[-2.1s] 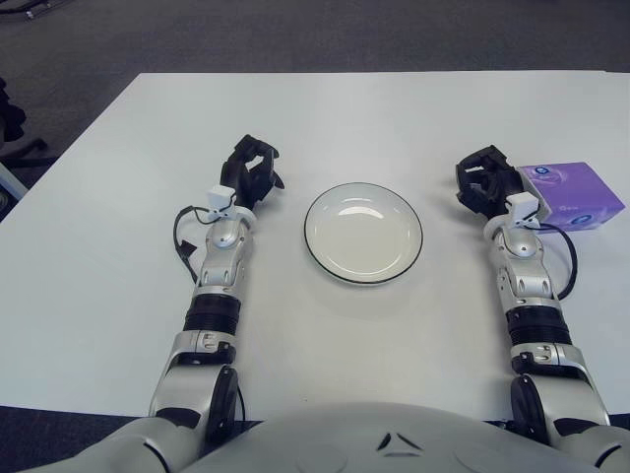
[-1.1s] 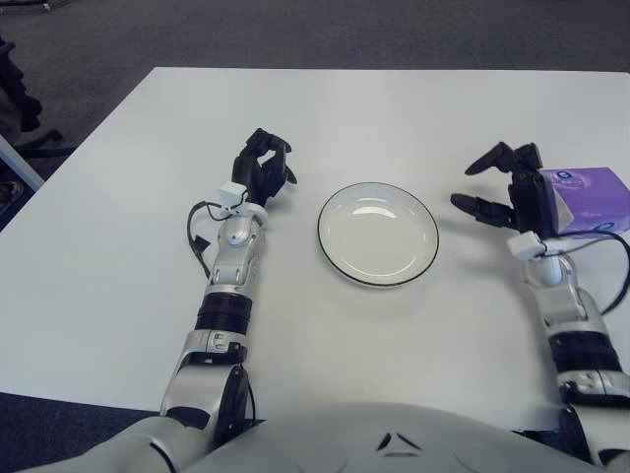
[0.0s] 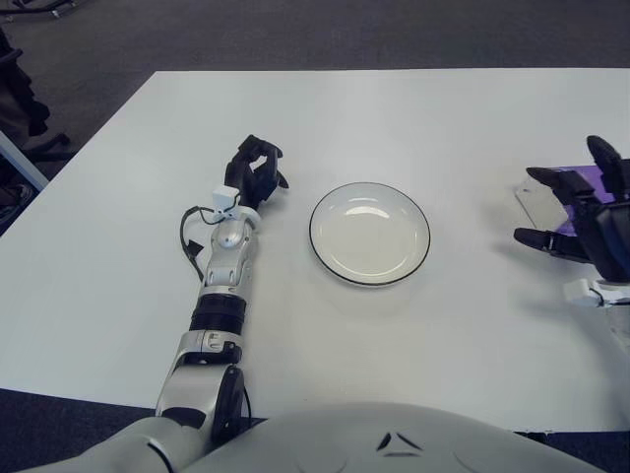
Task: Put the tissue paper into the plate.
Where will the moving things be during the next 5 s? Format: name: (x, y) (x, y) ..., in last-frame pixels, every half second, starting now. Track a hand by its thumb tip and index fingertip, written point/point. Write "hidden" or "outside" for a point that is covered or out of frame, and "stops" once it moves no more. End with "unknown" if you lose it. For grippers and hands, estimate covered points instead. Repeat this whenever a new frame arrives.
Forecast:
purple tissue pack: (572, 201) (572, 201) (572, 201) (572, 201) (573, 199) (574, 195) (571, 193) (567, 191) (563, 189) (556, 185) (544, 170)
right robot hand: (515, 234)/(528, 170) (538, 236)/(549, 166) (564, 232)/(570, 160) (571, 220)/(574, 150) (566, 210)/(565, 151) (559, 202)/(556, 152) (553, 199)/(547, 154) (549, 197)/(547, 154) (546, 194)/(547, 155) (540, 192)/(542, 153) (530, 183)/(532, 139)

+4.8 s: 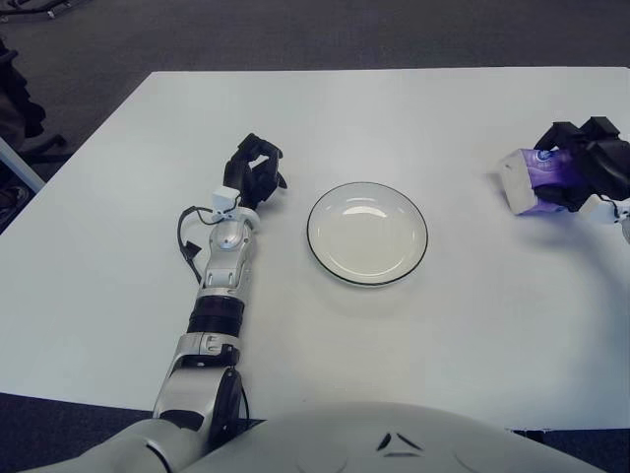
purple tissue pack: (549, 181) (535, 153) (492, 137) (448, 131) (411, 144) (383, 166) (369, 191) (357, 212) (364, 226) stops
right robot hand: (534, 191)/(535, 150) (524, 169)/(527, 122) (486, 158)/(486, 105) (453, 155)/(446, 99) (428, 165)/(413, 107) (410, 181)/(387, 124) (398, 204)/(370, 153) (388, 223)/(355, 177) (394, 228)/(349, 179) (410, 231)/(343, 158) (430, 212)/(359, 115)

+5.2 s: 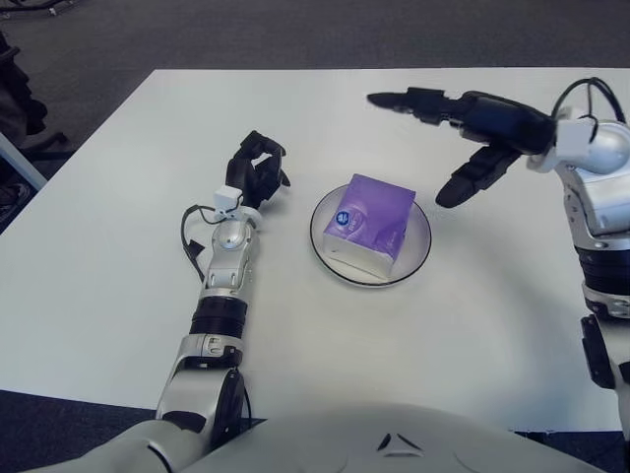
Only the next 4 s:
right robot hand: (438, 202)/(368, 98) (458, 174)/(425, 59) (470, 145)/(484, 46) (494, 130)/(503, 55) (510, 173)/(492, 123) (489, 173)/(486, 144) (472, 176)/(480, 163) (470, 189)/(475, 173) (470, 191)/(474, 173)

